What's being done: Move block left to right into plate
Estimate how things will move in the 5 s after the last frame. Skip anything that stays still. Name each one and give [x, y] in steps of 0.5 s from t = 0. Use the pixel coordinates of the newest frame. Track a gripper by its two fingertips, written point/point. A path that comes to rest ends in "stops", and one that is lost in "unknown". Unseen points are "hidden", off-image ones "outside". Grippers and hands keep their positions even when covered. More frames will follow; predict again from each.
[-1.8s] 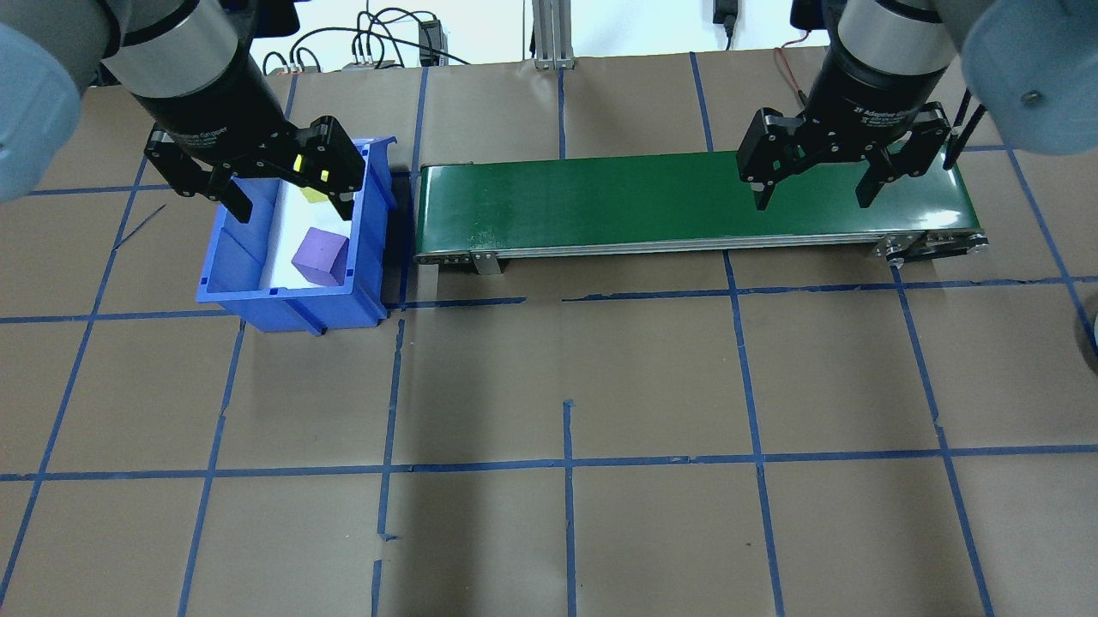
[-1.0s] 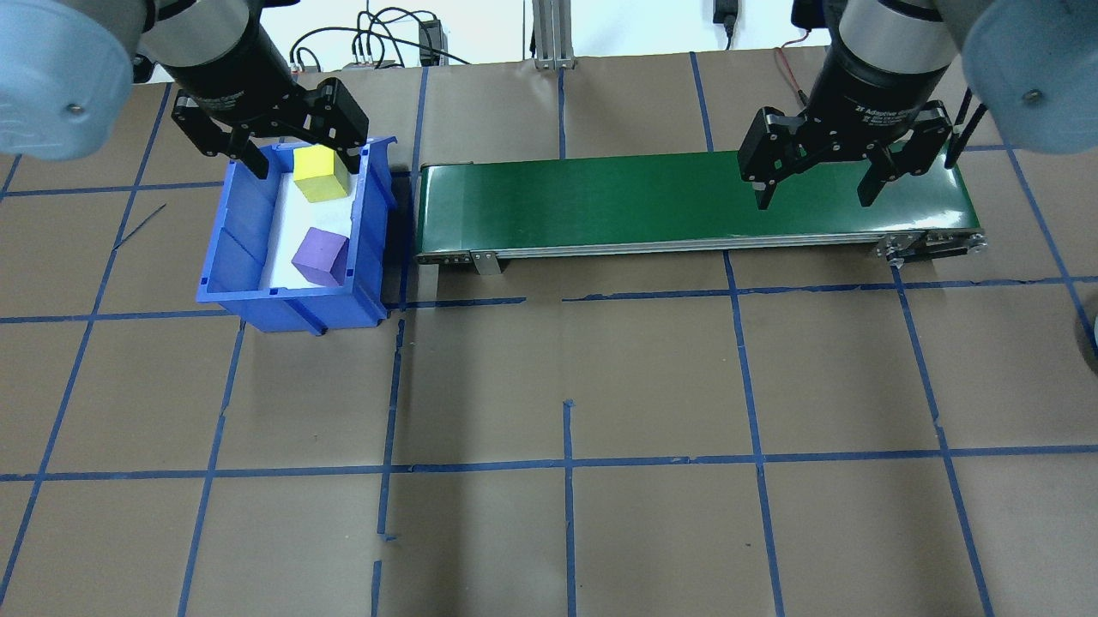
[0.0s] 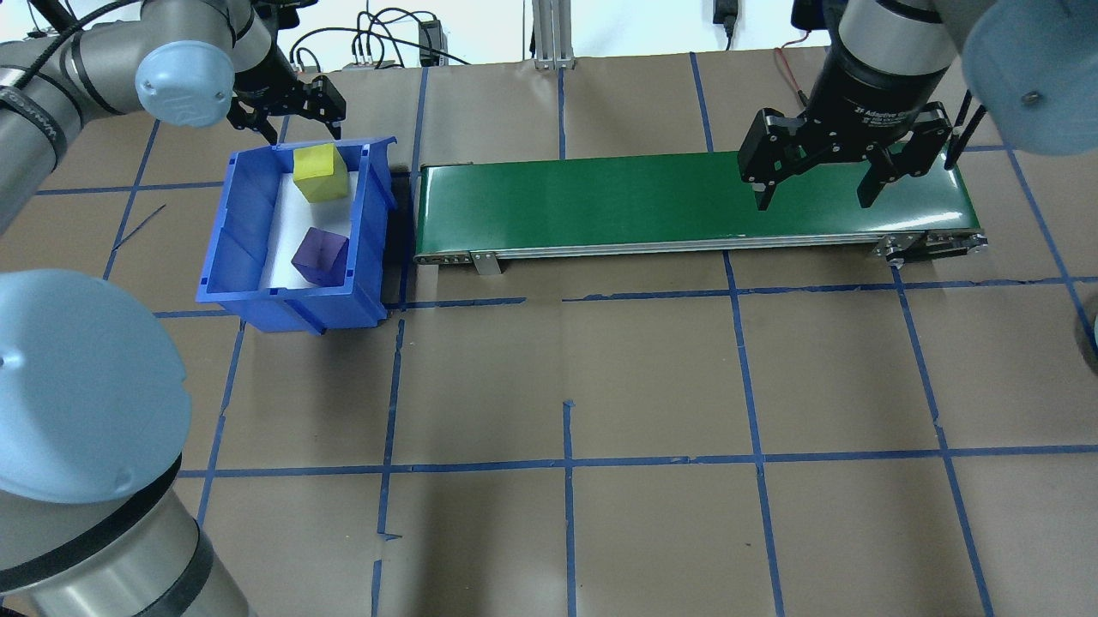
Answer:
yellow block: [321, 173] [321, 173] [317, 166] [300, 134] [324, 114] [412, 161] [487, 198] [510, 197] [533, 195] [556, 195] [580, 194]
robot's left gripper: [276, 137]/[336, 132] [295, 159]/[345, 155] [315, 171]/[339, 170] [291, 130]/[317, 129] [347, 111]/[375, 113] [444, 170]/[492, 173] [441, 164]/[505, 167] [334, 134]/[407, 133] [267, 182]/[328, 198] [283, 212]/[328, 240] [280, 232]/[321, 259]

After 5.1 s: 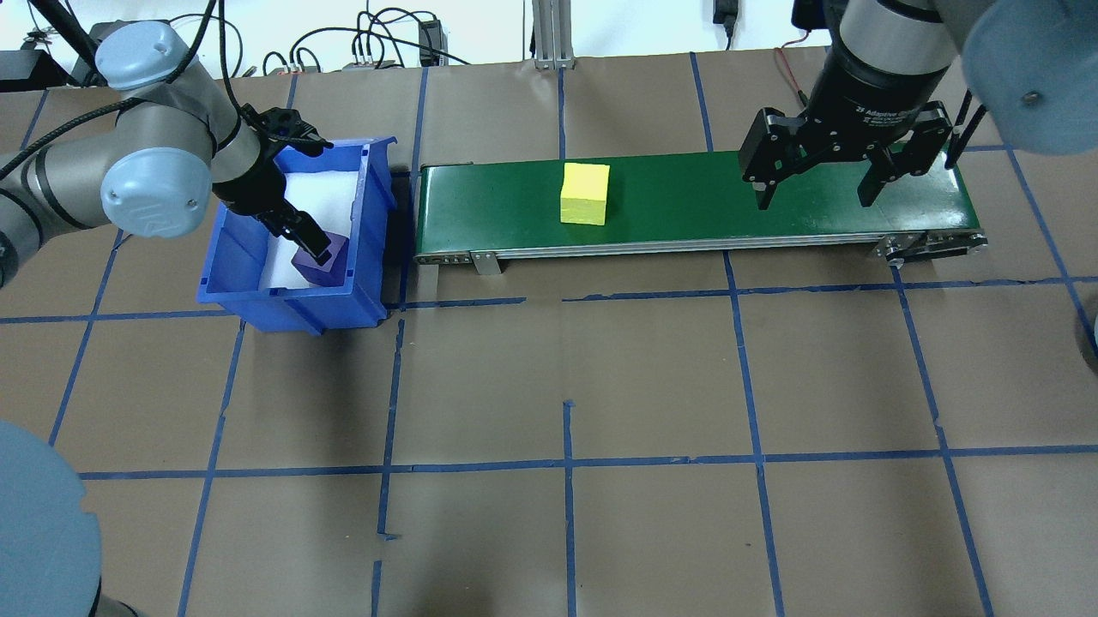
yellow block: [585, 194] [607, 192] [631, 191] [655, 190] [678, 189] [701, 187] [724, 186] [747, 185] [770, 183] [794, 182] [814, 182]
purple block: [321, 257] [321, 255] [322, 250] [323, 247] [323, 247] [322, 247] [315, 233] [302, 185] [362, 153] [427, 181] [458, 197]
robot's left gripper: [283, 233]/[324, 260] [298, 242]/[337, 266] [309, 244]/[348, 267] [302, 233]/[342, 256] [292, 220]/[335, 242] [302, 233]/[342, 253] [321, 244]/[337, 252] [290, 178]/[312, 183] [379, 147]/[404, 147] [441, 180]/[469, 183] [429, 182]/[488, 189]
robot's right gripper: [763, 202]/[858, 200] [763, 202]/[859, 200] [763, 202]/[859, 200] [763, 202]/[859, 200] [763, 202]/[859, 200] [763, 202]/[859, 200] [766, 194]/[861, 192] [873, 119]/[954, 128] [914, 122]/[982, 132] [888, 142]/[947, 158] [883, 139]/[940, 156]

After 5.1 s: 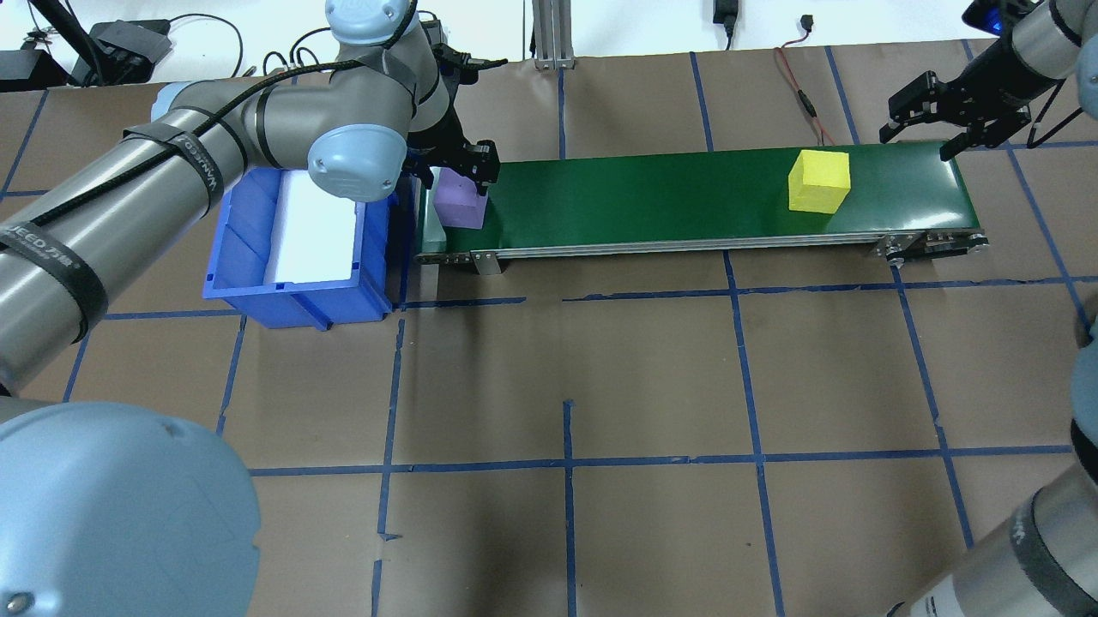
yellow block: [818, 182] [835, 180] [864, 179] [891, 178] [917, 176] [967, 174] [1084, 199] hidden hidden hidden hidden
purple block: [460, 199] [477, 197] [503, 196] [529, 194] [552, 193] [575, 192] [598, 190] [622, 190] [643, 189] [666, 187] [688, 187]
robot's left gripper: [427, 177]/[487, 185] [385, 159]/[457, 167] [306, 215]/[392, 223] [278, 205]/[368, 205] [270, 194]/[360, 191] [269, 196]/[359, 193] [269, 211]/[359, 207] [269, 235]/[360, 232] [264, 250]/[356, 246] [254, 259]/[349, 255] [239, 281]/[336, 276]
robot's right gripper: [883, 138]/[940, 156] [876, 134]/[931, 155] [871, 140]/[925, 161] [867, 146]/[921, 167] [892, 175]/[916, 182] [949, 178]/[971, 179] outside outside outside outside outside

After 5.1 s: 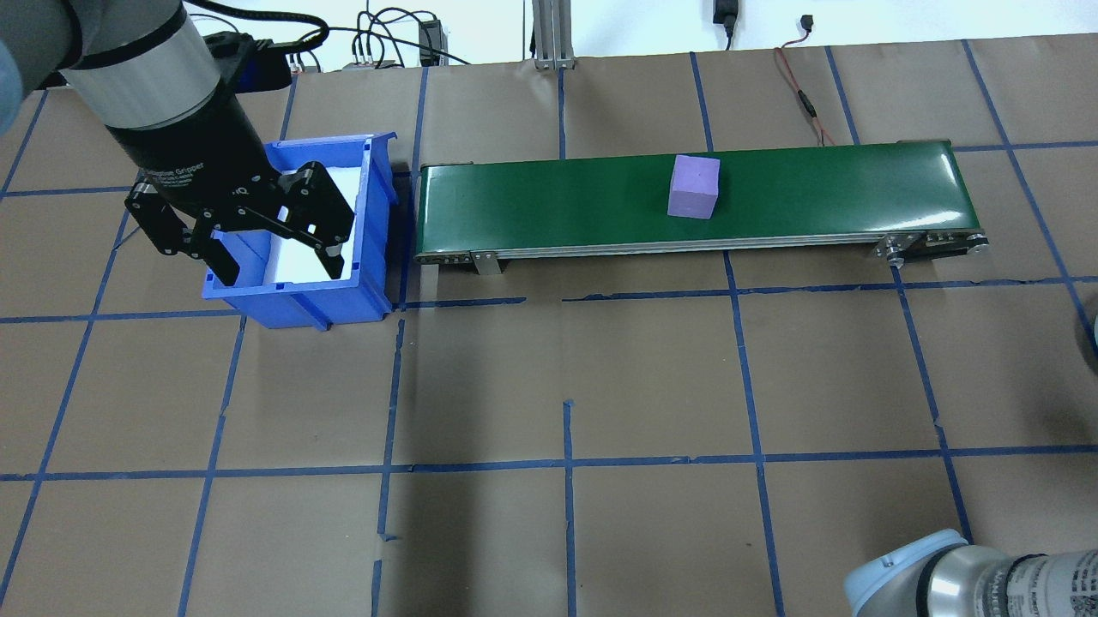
purple block: [693, 187] [714, 185] [733, 185] [761, 183] [783, 181] [810, 180] [834, 180] [848, 178] [872, 178] [904, 178] [962, 178]
robot's left gripper: [237, 278]/[335, 273] [237, 256]/[335, 250] [238, 242]/[334, 236] [238, 241]/[334, 235] [235, 237]/[332, 231] [232, 232]/[330, 227] [227, 234]/[325, 231] [214, 222]/[312, 224] [220, 222]/[318, 224] [226, 223]/[322, 226] [230, 231]/[326, 235]
robot's right gripper: outside outside [1042, 182]/outside [938, 145]/[997, 159] [897, 130]/[954, 151] [879, 125]/[933, 150] [872, 125]/[926, 151] [865, 133]/[919, 159] [857, 149]/[909, 174] [877, 180]/[903, 189] [932, 179]/[960, 182]

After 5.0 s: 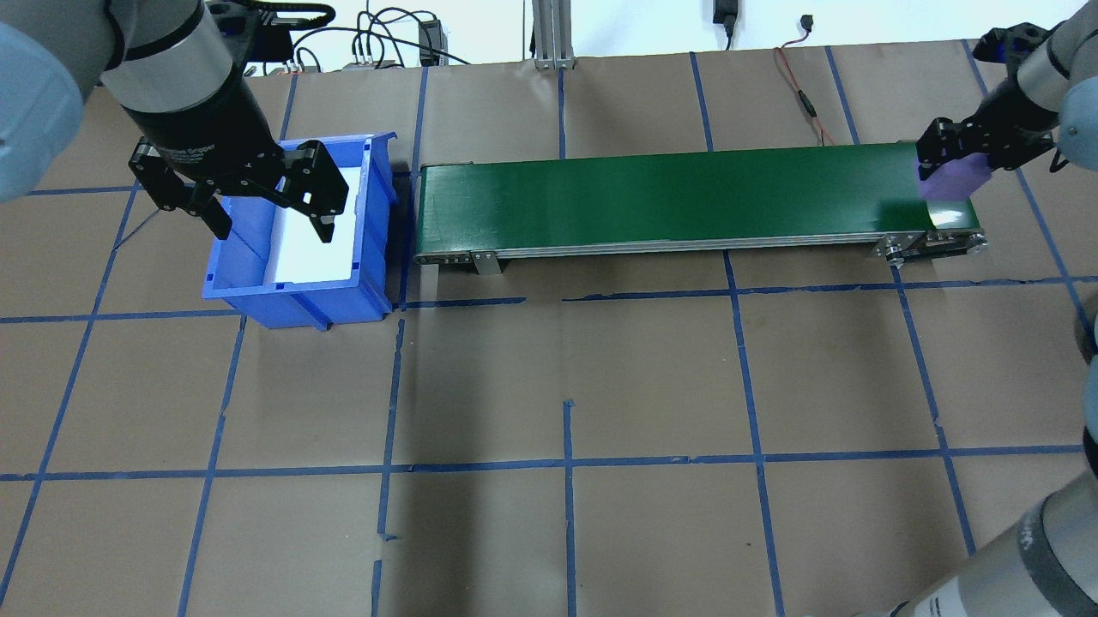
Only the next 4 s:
purple block: [954, 175] [1079, 226] hidden hidden hidden hidden hidden hidden hidden
robot's right gripper: [925, 178]/[953, 181] [1093, 244]/outside outside outside outside [999, 202]/[1086, 201] [831, 171]/[923, 164] [753, 165]/[846, 160] [755, 168]/[847, 164]

